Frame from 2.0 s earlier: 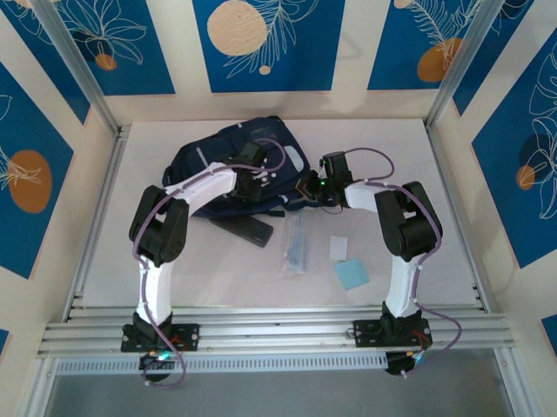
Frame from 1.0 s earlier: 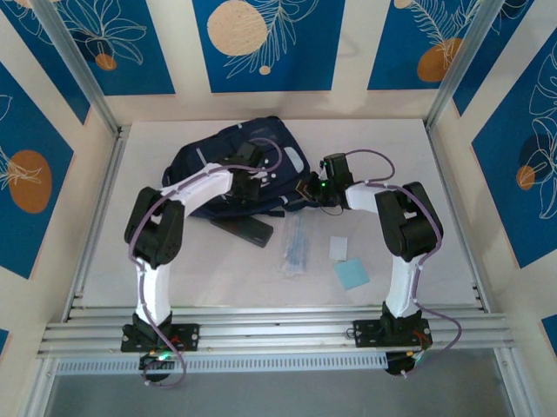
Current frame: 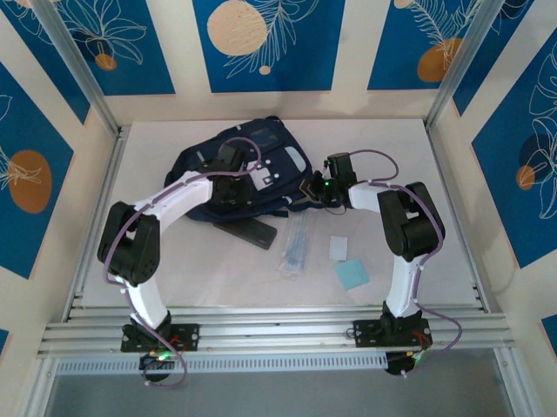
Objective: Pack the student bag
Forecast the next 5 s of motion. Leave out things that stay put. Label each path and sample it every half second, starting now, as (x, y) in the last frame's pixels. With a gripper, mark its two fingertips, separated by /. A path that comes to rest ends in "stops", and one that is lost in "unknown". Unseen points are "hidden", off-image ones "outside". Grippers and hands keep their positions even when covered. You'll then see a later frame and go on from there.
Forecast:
navy blue backpack: (244, 171) (244, 171) (244, 171) (244, 171) (244, 171) (247, 171) (258, 171) (259, 171) (257, 170) (256, 170) (266, 170)
left gripper: (244, 196)/(244, 201) (247, 196)/(247, 201) (251, 196)/(251, 201) (255, 196)/(255, 201) (237, 198)/(238, 202) (228, 195)/(229, 198) (248, 188)/(249, 191) (251, 189)/(252, 192) (238, 186)/(240, 189) (225, 181)/(228, 183) (247, 183)/(249, 186)
right gripper: (301, 186)/(300, 189) (301, 186)/(300, 189) (301, 186)/(300, 189) (301, 186)/(300, 189) (302, 186)/(301, 190) (303, 182)/(304, 188) (293, 173)/(303, 187) (283, 183)/(287, 191) (282, 189)/(281, 192) (288, 188)/(287, 191) (289, 188)/(288, 192)

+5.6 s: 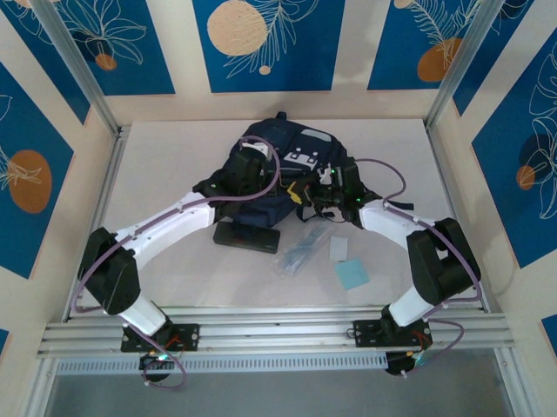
navy blue backpack: (278, 169) (285, 171) (296, 171) (313, 174) (320, 167) (321, 165) (322, 164) (323, 170) (325, 174) stops
left gripper: (273, 185)/(275, 189) (245, 186)/(247, 189) (246, 180)/(249, 184) (284, 188)/(285, 191) (298, 181)/(300, 184) (300, 180)/(302, 183) (292, 176)/(294, 179) (272, 171)/(274, 175) (291, 179)/(293, 186) (290, 186)/(291, 193) (291, 193)/(292, 200)
right gripper: (289, 189)/(289, 192) (302, 188)/(302, 192) (328, 181)/(329, 186) (354, 180)/(361, 196) (336, 197)/(348, 223) (328, 202)/(337, 221) (338, 202)/(340, 206) (339, 207)/(343, 213) (339, 209)/(351, 227) (336, 199)/(347, 216) (335, 192)/(345, 207)

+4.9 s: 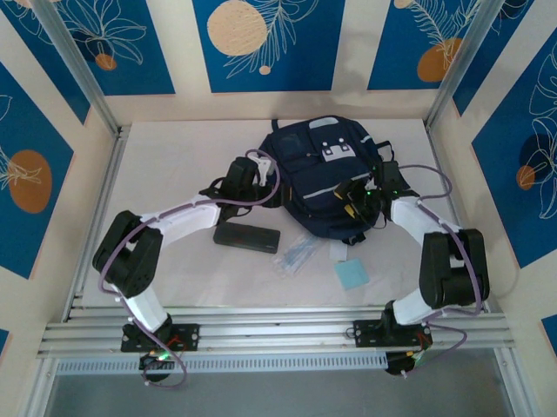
navy blue backpack: (325, 176) (323, 173) (323, 172) (322, 171) (321, 171) (321, 170) (320, 171) (317, 171) (314, 172) stops
left gripper: (289, 191)/(290, 198) (293, 199)/(293, 205) (305, 197)/(304, 203) (312, 197)/(310, 203) (316, 198)/(314, 203) (315, 198)/(313, 203) (309, 198)/(308, 203) (297, 188)/(295, 193) (279, 171)/(278, 176) (256, 168)/(256, 174) (226, 175)/(227, 182)
right gripper: (334, 191)/(345, 208) (339, 187)/(342, 194) (340, 169)/(340, 173) (339, 163)/(339, 166) (339, 160)/(339, 164) (339, 159)/(339, 162) (339, 160)/(339, 163) (335, 162)/(334, 165) (328, 163)/(328, 167) (296, 179)/(303, 182) (257, 215)/(271, 215)

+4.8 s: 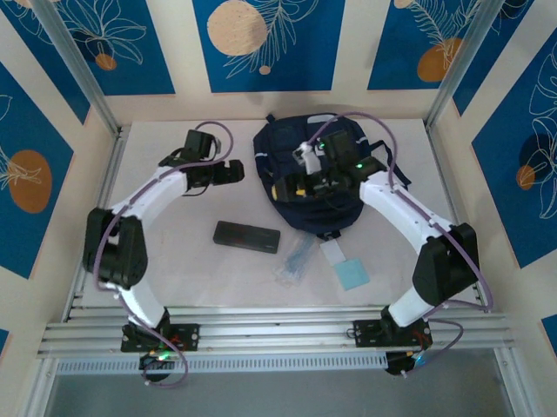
navy blue backpack: (312, 172) (313, 172) (313, 172) (313, 172) (313, 172) (313, 172) (313, 172) (312, 174) (309, 179) (305, 184) (304, 186)
black pencil case: (247, 237) (247, 237) (247, 237) (243, 240) (244, 239) (272, 213) (342, 186) (392, 192) (390, 197) (388, 201) (360, 196)
clear packet of blue pens: (299, 255) (299, 255) (299, 255) (299, 255) (299, 255) (299, 255) (299, 255) (299, 257) (297, 262) (295, 266) (295, 269)
left gripper: (241, 168)/(242, 175) (213, 183)/(215, 189) (199, 192)/(202, 198) (203, 189)/(205, 195) (205, 189)/(207, 195) (228, 185)/(229, 192) (281, 187)/(280, 195) (319, 194)/(316, 202) (315, 189)/(312, 196) (310, 184)/(309, 190) (308, 174)/(308, 179)
right gripper: (273, 190)/(285, 193) (247, 234)/(260, 226) (241, 254)/(252, 225) (241, 259)/(247, 228) (244, 256)/(248, 228) (264, 221)/(278, 209) (329, 183)/(347, 190) (379, 187)/(395, 198) (378, 190)/(394, 202) (377, 194)/(393, 206) (350, 192)/(365, 205)

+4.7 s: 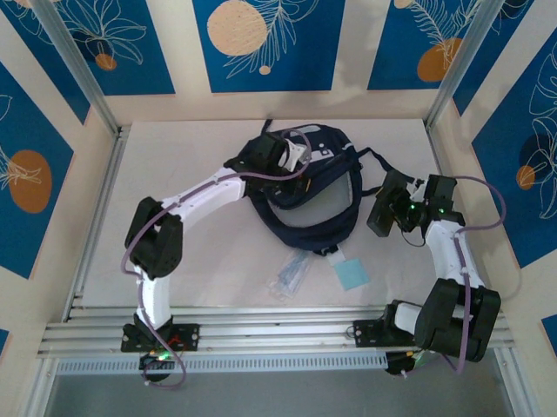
navy blue backpack: (304, 186) (304, 187) (300, 184) (289, 180) (271, 172) (259, 164) (255, 165) (253, 166) stops
black pencil case: (387, 203) (343, 191) (310, 185) (287, 179) (262, 169) (246, 162) (244, 165) (243, 166) stops
small white card: (333, 253) (341, 252) (348, 246) stops
left gripper: (308, 182)/(307, 188) (308, 168)/(308, 174) (303, 159)/(303, 165) (287, 153)/(288, 159) (264, 143)/(265, 149) (257, 140)/(258, 146) (252, 147)/(253, 153) stops
right gripper: (377, 195)/(393, 208) (331, 189)/(347, 204) (310, 177)/(319, 195) (297, 168)/(303, 185) (290, 168)/(308, 182) (285, 243)/(322, 250) (277, 249)/(319, 248) (276, 249)/(316, 247) (274, 249)/(312, 246) (288, 247)/(303, 246) (297, 244)/(305, 244)

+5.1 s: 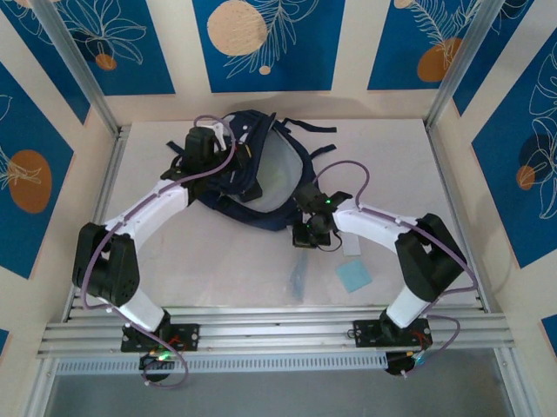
navy blue backpack: (251, 169) (251, 169) (262, 182) (266, 184) (269, 185) (269, 186) (270, 186) (272, 186) (274, 184) (276, 182) (278, 180)
black pencil case: (241, 170) (241, 170) (250, 185) (256, 186) (260, 188) (260, 188) hidden hidden hidden hidden hidden
clear packet of blue pens: (301, 262) (304, 231) (286, 189) (281, 187) (278, 186) hidden hidden hidden hidden hidden hidden
left gripper: (249, 149)/(250, 155) (249, 149)/(250, 155) (269, 161)/(270, 167) (273, 160)/(274, 166) (277, 159)/(278, 165) (281, 158)/(282, 164) (287, 158)/(288, 164) (290, 159)/(291, 165) (271, 170)/(273, 175) (252, 181)/(255, 186) (238, 189)/(240, 194)
right gripper: (298, 243)/(306, 244) (305, 209)/(309, 213) (292, 169)/(295, 174) (289, 163)/(295, 175) (284, 160)/(293, 177) (275, 167)/(284, 185) (291, 176)/(301, 192) (313, 186)/(327, 199) (299, 198)/(313, 209) (284, 211)/(299, 219) (272, 221)/(288, 227)

